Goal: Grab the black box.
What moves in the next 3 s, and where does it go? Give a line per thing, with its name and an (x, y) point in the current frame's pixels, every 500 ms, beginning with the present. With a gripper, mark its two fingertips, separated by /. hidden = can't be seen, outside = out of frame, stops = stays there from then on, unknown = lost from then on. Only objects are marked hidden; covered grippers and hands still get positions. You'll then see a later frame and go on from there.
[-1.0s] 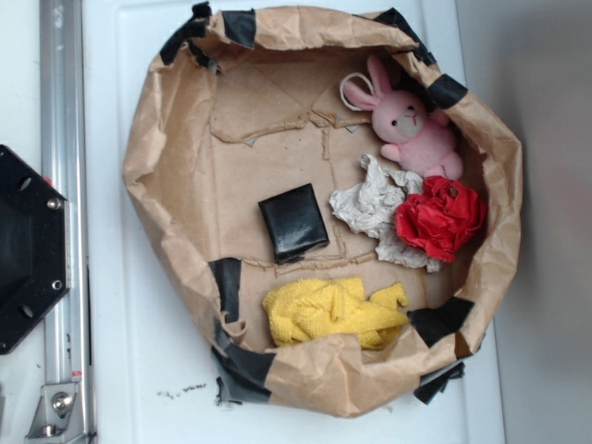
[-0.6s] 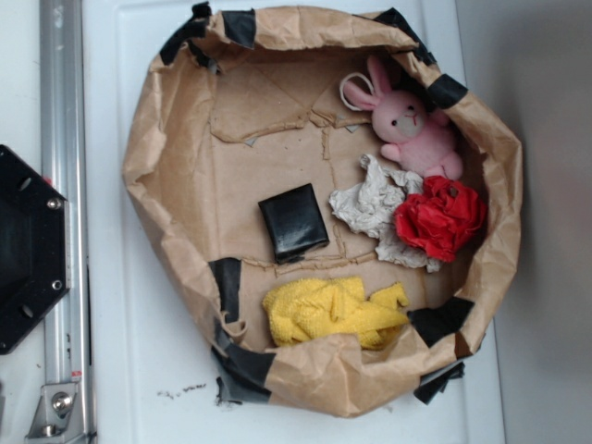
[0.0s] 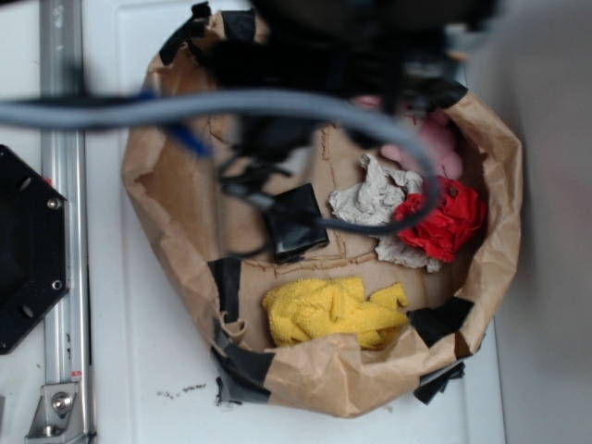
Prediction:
red crumpled paper: (440, 218) (440, 218) (440, 218) (433, 219) (413, 228) (415, 230) (418, 232)
robot gripper: (270, 104)/(347, 83) (316, 142)/(390, 116) (268, 194)/(344, 178) (261, 221)/(336, 207) (267, 218)/(320, 202) (257, 198)/(310, 179) (247, 177)/(300, 157)

